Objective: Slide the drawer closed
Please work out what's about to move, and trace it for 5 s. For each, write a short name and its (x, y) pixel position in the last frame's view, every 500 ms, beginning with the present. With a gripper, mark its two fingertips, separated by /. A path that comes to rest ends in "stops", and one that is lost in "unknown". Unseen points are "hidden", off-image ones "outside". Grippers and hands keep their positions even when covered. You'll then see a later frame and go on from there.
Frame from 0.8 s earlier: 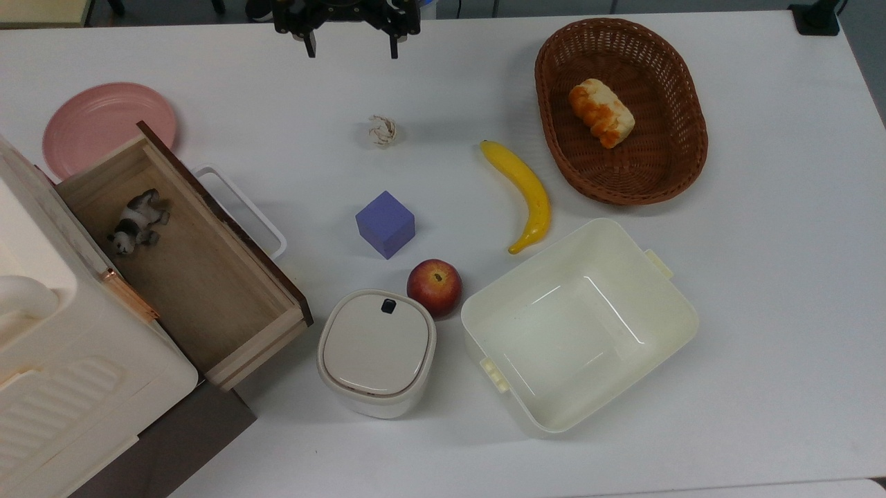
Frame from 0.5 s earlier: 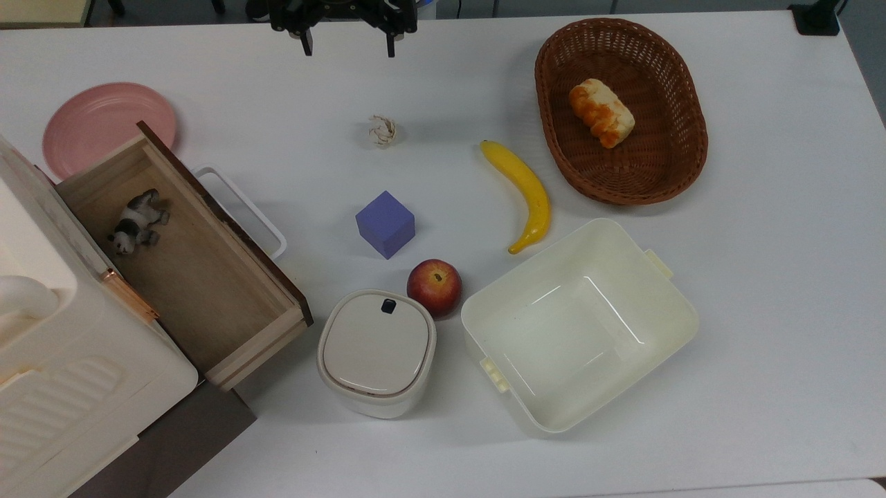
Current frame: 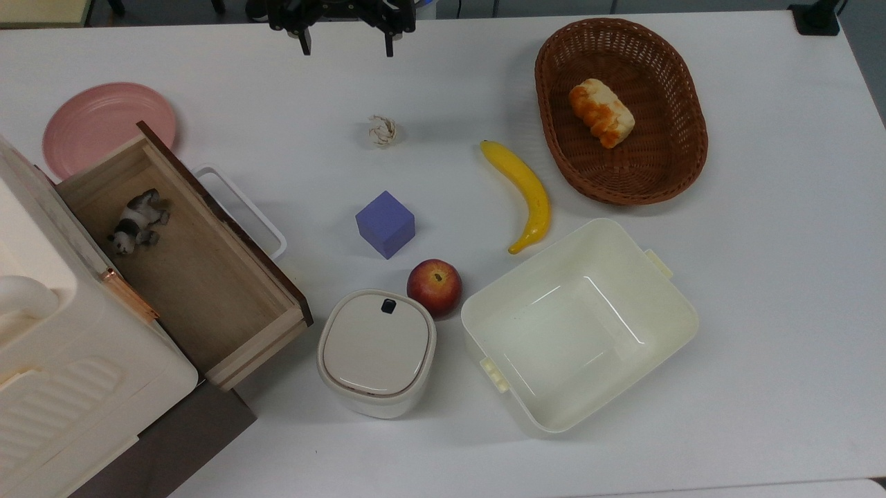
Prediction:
wooden drawer with white handle: (180, 260) (180, 260) (180, 260) (180, 260) (180, 260) (180, 260) (180, 260) (178, 262) (161, 272) (144, 283) (127, 295)
gripper: (313, 49)/(389, 50) (326, 55)/(377, 55) (348, 68)/(349, 68) (339, 150)/(340, 150) (297, 202)/(298, 202) (277, 210)/(277, 210) (279, 213)/(279, 214) (277, 222)/(277, 222) (251, 224)/(252, 225) (225, 229)/(225, 229) (209, 235)/(210, 235)

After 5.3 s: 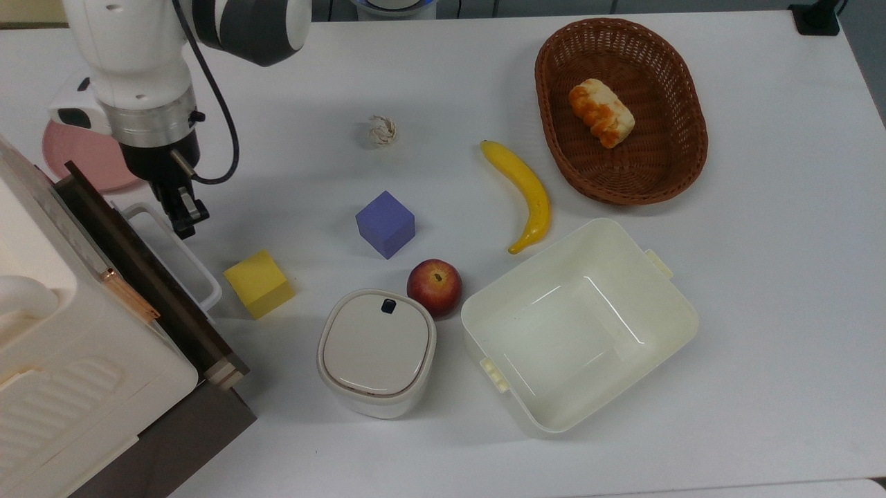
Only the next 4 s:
wooden drawer with white handle: (112, 304) (98, 313) (91, 317) stops
gripper: (188, 235)/(188, 235) (169, 238)/(169, 239) (161, 239)/(161, 240) (158, 240)/(158, 241) (184, 249)/(185, 250) (326, 240)/(327, 240) (392, 132)/(394, 132) (372, 85)/(399, 85) (320, 63)/(399, 65)

